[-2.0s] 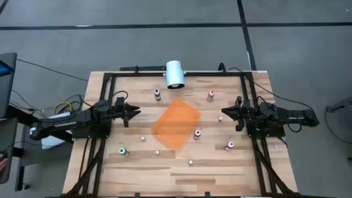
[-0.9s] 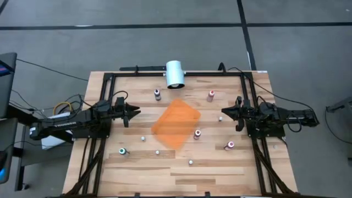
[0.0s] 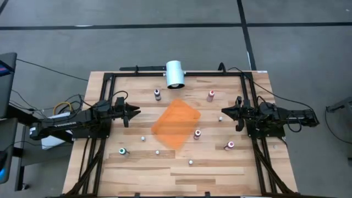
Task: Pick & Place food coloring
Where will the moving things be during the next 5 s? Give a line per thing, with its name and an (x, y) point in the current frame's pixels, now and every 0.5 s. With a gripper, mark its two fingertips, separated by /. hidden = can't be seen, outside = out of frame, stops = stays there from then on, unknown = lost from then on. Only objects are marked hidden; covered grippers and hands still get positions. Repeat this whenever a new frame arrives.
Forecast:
robot's right gripper: (222, 110)/(222, 110) (222, 110)/(222, 110) (222, 110)/(222, 110) (222, 110)/(222, 110) (225, 99)/(225, 99) (225, 99)/(225, 99) (224, 95)/(225, 94) (220, 94)/(223, 89) (216, 94)/(219, 87) (211, 97)/(212, 91) (209, 96)/(210, 91)

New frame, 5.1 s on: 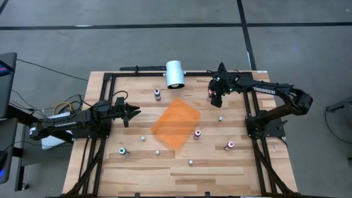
red food coloring bottle: (211, 96) (211, 96) (209, 95) (201, 97) (193, 100) (185, 102) (179, 105) stops
robot's right gripper: (209, 96)/(210, 91) (209, 95)/(210, 92) (207, 93)/(208, 90) (196, 90)/(196, 86) (192, 102)/(191, 98) (186, 101)/(185, 97) (178, 104)/(178, 101) (176, 107)/(177, 104) (175, 103)/(176, 100) stops

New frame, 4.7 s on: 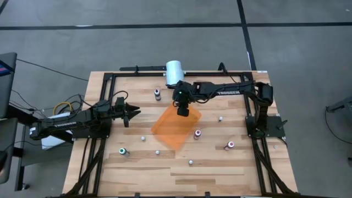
robot's left gripper: (140, 108)/(141, 111) (140, 108)/(141, 111) (140, 108)/(141, 111) (140, 108)/(141, 111) (140, 108)/(141, 111) (140, 105)/(141, 108) (139, 99)/(139, 103) (155, 96)/(156, 100) (158, 88)/(160, 91) (156, 83)/(159, 86) (157, 86)/(160, 88)
robot's right gripper: (176, 103)/(177, 100) (176, 104)/(177, 99) (178, 105)/(179, 97) (188, 99)/(189, 90) (194, 97)/(195, 89) (206, 102)/(207, 94) (220, 103)/(221, 95) (230, 105)/(230, 98) stops

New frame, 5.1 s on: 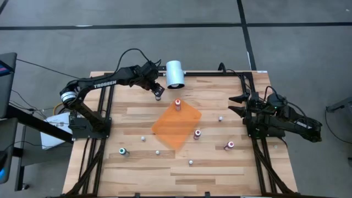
robot's left gripper: (157, 86)/(160, 88) (155, 88)/(158, 90) (156, 89)/(160, 92) stops

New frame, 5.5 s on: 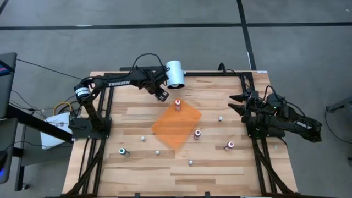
black food coloring bottle: (158, 95) (159, 98) (161, 101) (163, 105) (169, 107) (181, 110) (185, 114) (179, 106) (179, 108) hidden hidden
robot's left gripper: (157, 91)/(160, 93) (159, 90)/(161, 93) (160, 96)/(161, 100) (160, 103)/(160, 108) (166, 99)/(167, 103) (176, 103)/(178, 106) (181, 108)/(181, 111) (174, 100)/(176, 103) (175, 105)/(178, 108) (181, 108)/(184, 112) (183, 107)/(186, 111)

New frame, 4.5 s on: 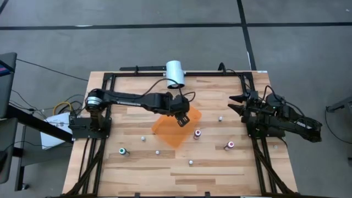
robot's left gripper: (181, 108)/(184, 112) (183, 107)/(186, 111) (183, 106)/(186, 110) (183, 105)/(185, 108) (183, 104)/(185, 108) (182, 104)/(185, 109) (175, 104)/(178, 110) (171, 112)/(174, 118) (156, 122)/(159, 127) (144, 132)/(146, 138) (130, 152)/(131, 158)
robot's right gripper: (228, 104)/(229, 98) (228, 104)/(229, 98) (228, 104)/(229, 98) (228, 104)/(229, 98) (228, 104)/(229, 98) (228, 104)/(229, 98) (228, 104)/(229, 98) (228, 104)/(229, 98) (229, 104)/(229, 98) (219, 115)/(217, 108) (215, 121)/(213, 114)

